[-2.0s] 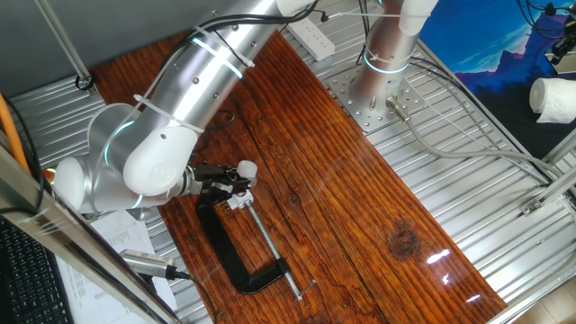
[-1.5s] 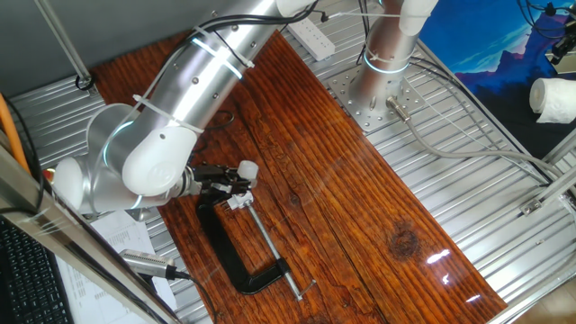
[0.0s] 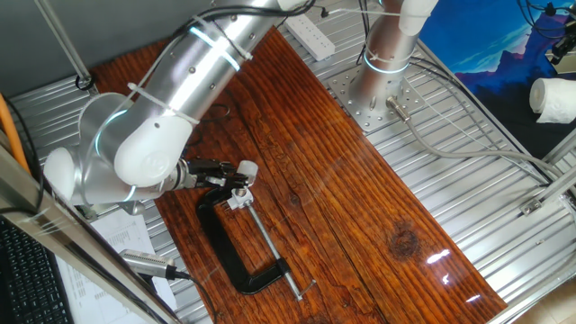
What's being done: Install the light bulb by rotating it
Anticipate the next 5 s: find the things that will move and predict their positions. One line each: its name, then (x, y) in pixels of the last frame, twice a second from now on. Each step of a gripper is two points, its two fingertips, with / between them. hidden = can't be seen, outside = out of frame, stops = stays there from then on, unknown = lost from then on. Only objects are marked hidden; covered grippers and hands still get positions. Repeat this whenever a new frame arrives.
gripper: (251, 178)/(231, 167) (254, 171)/(232, 159) (256, 164)/(232, 153) (262, 158)/(238, 146) (264, 156)/(239, 144) (263, 157)/(239, 146) (262, 160)/(239, 148) (263, 164)/(240, 151) (255, 173)/(239, 163) stops

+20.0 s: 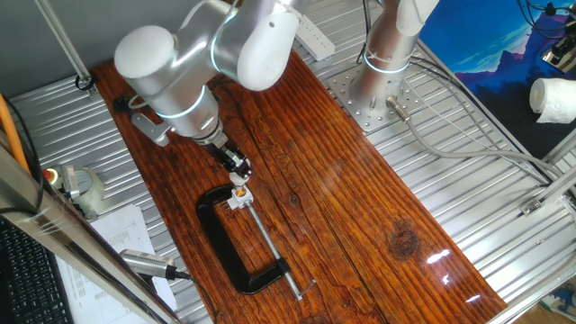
gripper: (245, 174)/(233, 165) (246, 173)/(234, 164) (246, 172)/(233, 165) (245, 178)/(230, 171) (243, 181)/(229, 173) stops

